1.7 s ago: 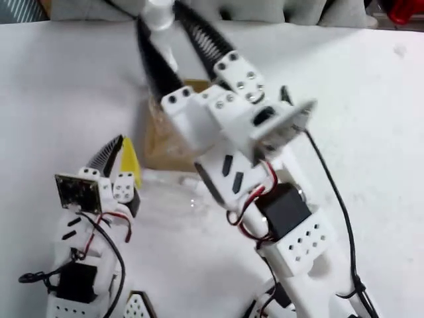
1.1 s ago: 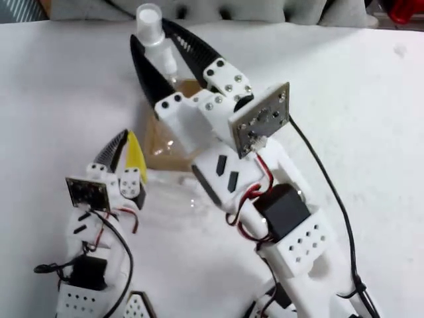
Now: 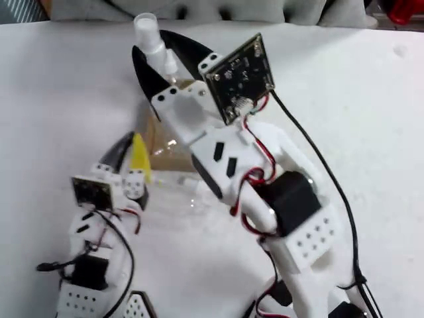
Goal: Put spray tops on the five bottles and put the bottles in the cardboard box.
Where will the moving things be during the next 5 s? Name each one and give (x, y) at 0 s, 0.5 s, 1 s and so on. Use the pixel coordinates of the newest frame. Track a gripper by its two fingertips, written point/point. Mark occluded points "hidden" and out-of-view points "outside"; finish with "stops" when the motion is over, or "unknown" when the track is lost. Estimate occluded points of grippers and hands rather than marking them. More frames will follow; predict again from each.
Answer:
white spray top: (149, 34) hidden hidden hidden hidden hidden hidden hidden hidden (293, 205) hidden
left gripper: (133, 131)/(137, 133) outside outside outside (77, 145)/(84, 143) (83, 167)/(90, 166) (89, 189)/(96, 188) (91, 198)/(98, 197) (91, 198)/(97, 198) stops
right gripper: (134, 46)/(160, 30) (232, 83)/(252, 70) (330, 121)/(344, 110) (380, 144)/(390, 135) (377, 158)/(388, 151) (346, 173)/(359, 168) (315, 188)/(330, 184) (293, 183)/(308, 176) (265, 166)/(277, 150) (214, 151)/(211, 128) (196, 144)/(186, 120)

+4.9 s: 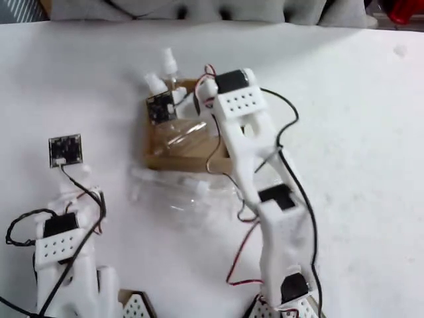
clear plastic bottle: (185, 135) (185, 137) (184, 139) (185, 138) (186, 135) (188, 132) (173, 144) (137, 149) (118, 160) (114, 171) (112, 180)
left gripper: (88, 199)/(95, 198) (88, 199)/(95, 198) (88, 198)/(95, 197) (88, 198)/(95, 197) (88, 198)/(95, 197) (88, 198)/(95, 197) (79, 200)/(85, 199) (52, 210)/(59, 207) (27, 209)/(34, 205) (23, 199)/(30, 195) (28, 190)/(35, 187)
right gripper: (197, 143)/(186, 119) (194, 146)/(185, 122) (192, 149)/(184, 124) (191, 150)/(184, 124) (193, 146)/(186, 121) (195, 142)/(187, 117) (175, 157)/(181, 132) (132, 165)/(152, 145) (108, 175)/(133, 160) (125, 169)/(149, 155) (160, 154)/(182, 138)

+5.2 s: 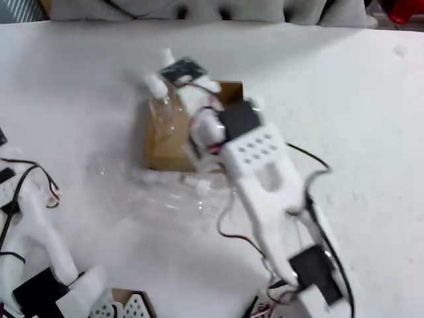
clear plastic bottle: (111, 182) (111, 182) (111, 182) (111, 182) (111, 182) (110, 183) (109, 183) (108, 182) (108, 175) stops
left gripper: (30, 184)/(37, 180) (50, 166)/(58, 163) (79, 162)/(105, 159) (82, 165)/(119, 161) (84, 168)/(132, 164) (87, 172)/(129, 167) (89, 176)/(125, 171) (90, 178)/(122, 173) (89, 172)/(122, 166) stops
right gripper: (186, 146)/(209, 133) (249, 179)/(275, 172) (284, 195)/(309, 193) (284, 195)/(309, 193) (284, 195)/(309, 193) (284, 196)/(310, 194) (284, 196)/(310, 194) (286, 195)/(312, 193) (296, 188)/(322, 186) (306, 194)/(332, 193) (304, 204)/(330, 199)

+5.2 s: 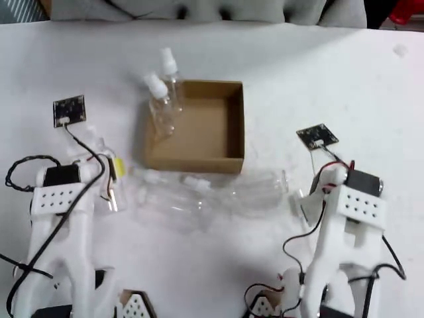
white spray top: (300, 207) (300, 207) (300, 207) hidden hidden hidden hidden hidden (351, 120) (310, 55) (216, 49)
clear plastic bottle: (109, 176) (109, 176) (107, 173) (105, 172) (105, 173) (105, 174) (99, 163) (125, 149) (150, 139) (159, 150) (164, 150)
left gripper: (90, 174)/(124, 168) (90, 174)/(124, 168) (87, 171)/(121, 165) (86, 170)/(119, 164) (86, 172)/(120, 166) (86, 172)/(120, 166) (79, 161)/(115, 156) (106, 144)/(143, 145) (132, 139)/(172, 143) (141, 149)/(185, 154) (145, 145)/(189, 151)
right gripper: (301, 206)/(327, 199) (294, 205)/(320, 198) (290, 206)/(316, 200) (289, 207)/(315, 202) (288, 205)/(313, 202) (291, 203)/(307, 201) (311, 187)/(326, 187) (331, 173)/(351, 174) (333, 117)/(364, 126) (289, 49)/(324, 52) (189, 49)/(233, 39)

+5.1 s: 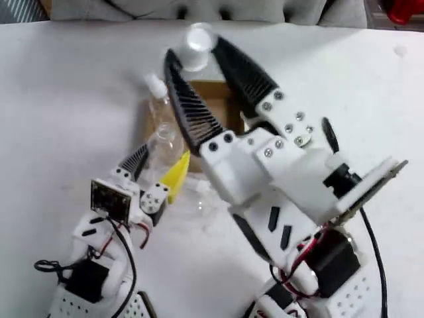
white spray top: (197, 48) (181, 58) (166, 68) (170, 54) (148, 38) (150, 38) (152, 39) (154, 44) (156, 70) (158, 96) (158, 116)
clear plastic bottle: (166, 150) (162, 149) (159, 148) stops
left gripper: (146, 144)/(189, 150) (144, 142)/(185, 150) (142, 140)/(182, 149) (142, 140)/(182, 148) (142, 140)/(182, 146) (142, 140)/(182, 145) stops
right gripper: (170, 49)/(215, 36) (157, 60)/(195, 46) (145, 70)/(176, 56) (150, 58)/(181, 47) (128, 40)/(158, 33) (131, 41)/(160, 33) (134, 42)/(161, 33) (138, 44)/(164, 35) (147, 50)/(169, 42) (157, 56)/(175, 50) (168, 71)/(181, 66)

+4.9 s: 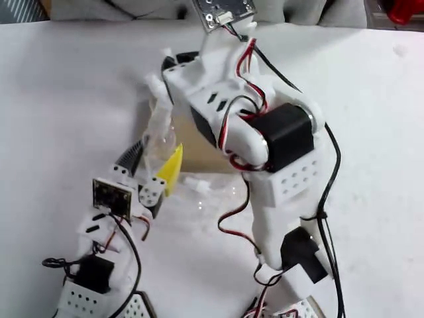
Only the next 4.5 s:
white spray top: (160, 117) (147, 111) (134, 105) (126, 105) (119, 105) (114, 107) (114, 111) (113, 116) (115, 113) (119, 103)
clear plastic bottle: (160, 145) (153, 145) (146, 146) (141, 146) (137, 146) (136, 145) (139, 144) (143, 143) (146, 137) (148, 128)
left gripper: (142, 139)/(182, 143) (132, 138)/(174, 139) (123, 136)/(166, 135) (122, 138)/(162, 135) (121, 139)/(157, 135) (120, 139)/(155, 134) (120, 137)/(156, 131) (119, 136)/(158, 129) (121, 130)/(160, 122) (123, 121)/(162, 114)
right gripper: (165, 61)/(179, 56) (180, 110)/(191, 105) (194, 160)/(204, 155) (173, 175)/(183, 168) (153, 191)/(163, 180) (145, 196)/(155, 184) (156, 184)/(165, 176) (168, 173)/(176, 167) (206, 173)/(214, 169) (262, 185)/(269, 183)

